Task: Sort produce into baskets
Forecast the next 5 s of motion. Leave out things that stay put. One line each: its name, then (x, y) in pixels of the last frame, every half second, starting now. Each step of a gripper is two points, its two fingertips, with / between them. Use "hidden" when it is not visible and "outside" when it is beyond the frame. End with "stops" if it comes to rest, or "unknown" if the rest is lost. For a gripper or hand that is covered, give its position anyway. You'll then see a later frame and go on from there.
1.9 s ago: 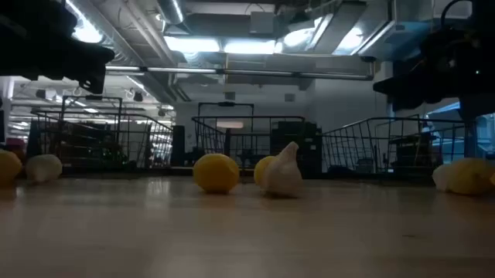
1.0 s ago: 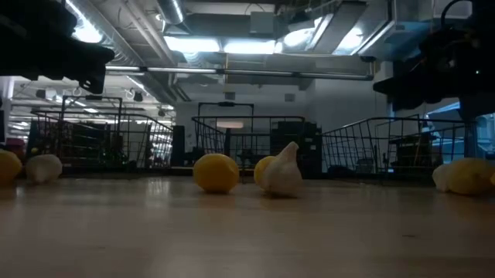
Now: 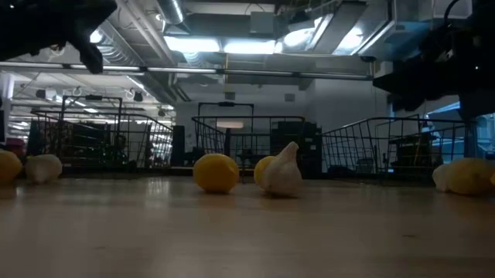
white garlic bulb with pointed stem: (282, 173) (282, 173) (282, 173) (282, 173) (282, 173) (282, 173) (282, 173) (282, 173) (282, 174) (282, 163) (289, 114)
robot's left gripper: (116, 3)/(116, 2) outside outside outside outside (277, 15)/outside (292, 98)/(300, 81) (295, 143)/(306, 134) (297, 163)/(305, 157) (302, 157)/(304, 156) (307, 107)/(309, 104)
robot's right gripper: (373, 86)/(373, 87) (375, 87)/(374, 87) (376, 93)/(375, 94) (376, 92)/(376, 93) (377, 92)/(377, 92) (377, 92)/(377, 92) (377, 92)/(377, 93) (377, 95)/(377, 96) stops

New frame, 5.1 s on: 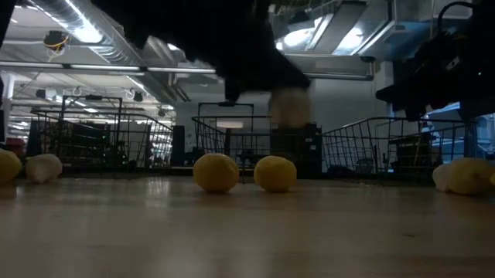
white garlic bulb with pointed stem: (291, 104) (257, 13) (182, 49) (147, 79) (118, 106) (116, 127) (114, 148) (119, 162) (128, 165) stops
robot's left gripper: (306, 82)/(309, 79) outside (192, 43)/(194, 43) (143, 80)/(146, 81) (128, 105)/(132, 106) (125, 122)/(129, 123) (119, 130)/(124, 132) (116, 132)/(127, 134) (160, 81)/(169, 76) (161, 55)/(168, 39) (108, 82)/(119, 68)

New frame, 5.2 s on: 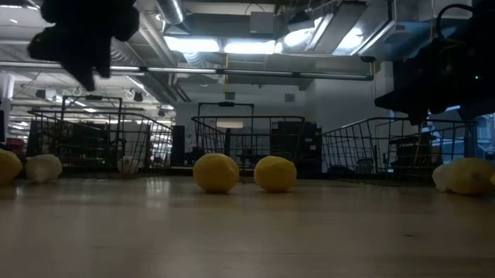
white garlic bulb: (43, 168) (43, 168) (43, 168) (43, 168) (48, 168) (55, 168) (61, 168) (70, 167) (127, 114) (160, 56) (158, 49)
robot's left gripper: (90, 92)/(103, 81) (39, 117)/(56, 119) (23, 154)/(40, 160) (29, 174)/(45, 178) (34, 169)/(51, 173) (37, 177)/(54, 179) (40, 183)/(53, 184) (53, 182)/(57, 182) (106, 133)/(110, 132) (162, 50)/(165, 48) (150, 57)/(153, 56)

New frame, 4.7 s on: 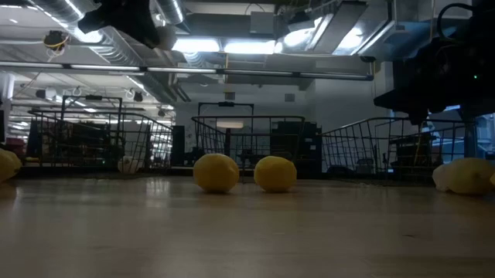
white garlic bulb with pointed stem: (128, 165) (128, 165) (128, 165) (128, 165) (128, 165) (141, 164) (145, 166) (135, 167) (130, 167) stops
white garlic bulb: (163, 37) (154, 57) (146, 92) (133, 127) (125, 151) (121, 152) (128, 151) (122, 154) (117, 157) (116, 163) (119, 167)
robot's left gripper: (155, 48)/(158, 46) (146, 66)/(149, 66) (136, 101)/(139, 101) (123, 129)/(126, 130) (115, 153)/(118, 153) (112, 159)/(115, 159) (119, 152)/(122, 152) (111, 151)/(114, 152) (103, 162)/(106, 163) (103, 163)/(109, 164) (112, 147)/(120, 148)

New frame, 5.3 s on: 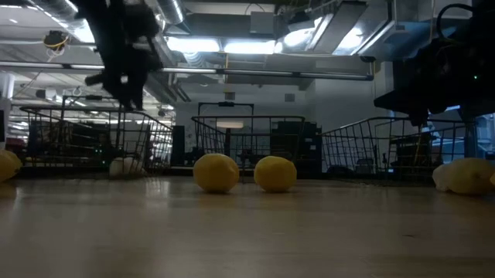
robot's left gripper: (134, 110)/(142, 108) (177, 46)/(180, 36) (205, 23)/(208, 6) (249, 25)/(252, 9) (258, 76)/(266, 64) (243, 101)/(253, 90) (235, 107)/(242, 97) (238, 87)/(244, 68) (248, 94)/(258, 78) (234, 107)/(243, 97) (215, 111)/(218, 105)
robot's right gripper: (375, 106)/(374, 106) (374, 107)/(373, 107) (375, 106)/(374, 106) (375, 106)/(375, 106) (375, 106)/(375, 106) (375, 106)/(374, 106) (375, 106)/(375, 107) (375, 104)/(375, 104) (384, 44)/(383, 45) (346, 44)/(346, 45) (297, 63)/(296, 65)

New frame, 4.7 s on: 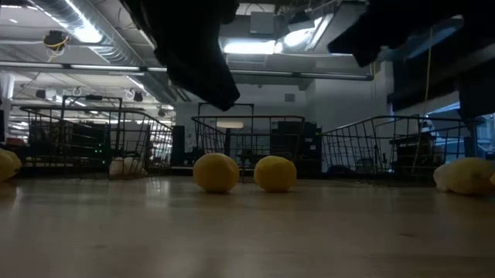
yellow lemon: (275, 174) (275, 174) (275, 174) (275, 174) (274, 173) (272, 136) (273, 76) (270, 70) (258, 90) (249, 118) (248, 153)
robot's left gripper: (229, 108)/(236, 99) (210, 114)/(211, 110) (190, 96)/(189, 91) (169, 129)/(170, 127) (172, 126)/(174, 123) (172, 126)/(174, 123) (174, 124)/(177, 122) stops
robot's right gripper: (323, 50)/(323, 51) (293, 73)/(287, 82) (290, 123)/(276, 128) (282, 162)/(264, 153) (286, 195)/(269, 181) (274, 153)/(266, 148) (271, 70)/(269, 70) (266, 79)/(269, 78) (249, 95)/(255, 94) (247, 127)/(252, 126) (249, 162)/(252, 159)

